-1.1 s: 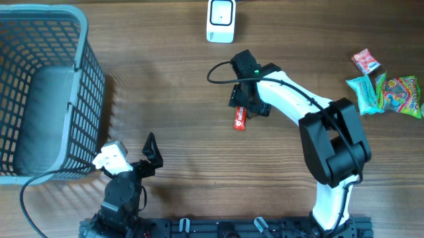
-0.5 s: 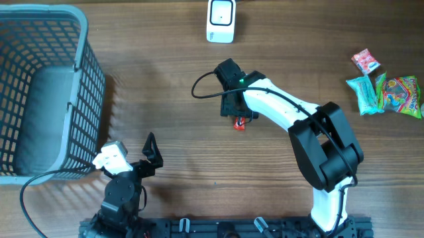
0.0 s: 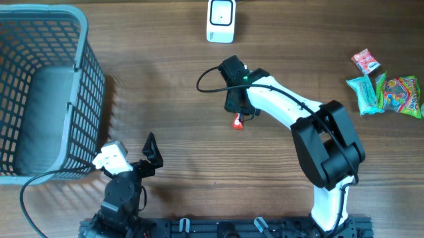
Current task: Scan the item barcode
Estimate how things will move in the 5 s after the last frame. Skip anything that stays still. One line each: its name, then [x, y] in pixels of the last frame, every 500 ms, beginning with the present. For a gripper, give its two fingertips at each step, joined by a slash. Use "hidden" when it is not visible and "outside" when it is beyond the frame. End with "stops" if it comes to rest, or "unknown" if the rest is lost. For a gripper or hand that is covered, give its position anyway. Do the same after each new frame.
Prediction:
red stick sachet: [242, 105] [197, 104] [216, 119] [217, 136] [215, 138] [211, 125] [202, 97] [200, 92] [202, 68] [215, 26] [247, 45]
robot's right gripper: [241, 109]/[241, 109] [197, 106]/[197, 106] [201, 115]/[201, 115] [211, 122]/[235, 121] [211, 151]/[239, 145] [204, 151]/[205, 151] [205, 112]/[205, 112] [199, 98]/[199, 97] [207, 77]/[208, 77] [218, 33]/[218, 33] [233, 55]/[233, 55]

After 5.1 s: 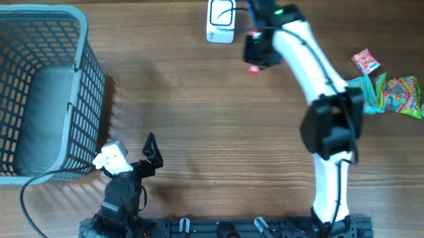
red stick sachet: [254, 52] [359, 83] [361, 84] [364, 86] stops
teal snack packet: [365, 95] [378, 99] [386, 103] [395, 108] [401, 111] stops
colourful green candy bag: [399, 95] [402, 95] [408, 96] [413, 97] [417, 97] stops
robot's left gripper: [122, 142]/[152, 134] [122, 142]/[152, 134] [122, 142]/[152, 134] [122, 142]/[152, 134] [122, 142]/[152, 134] [122, 142]/[152, 134] [122, 142]/[152, 134] [122, 142]/[152, 134] [115, 128]/[147, 124] [119, 126]/[153, 126] [119, 126]/[153, 126]
robot's right gripper: [254, 62]/[255, 62] [354, 92]/[366, 99] [303, 39]/[334, 53] [272, 36]/[311, 19] [347, 146]/[419, 116] [309, 120]/[353, 111] [307, 122]/[344, 120] stops

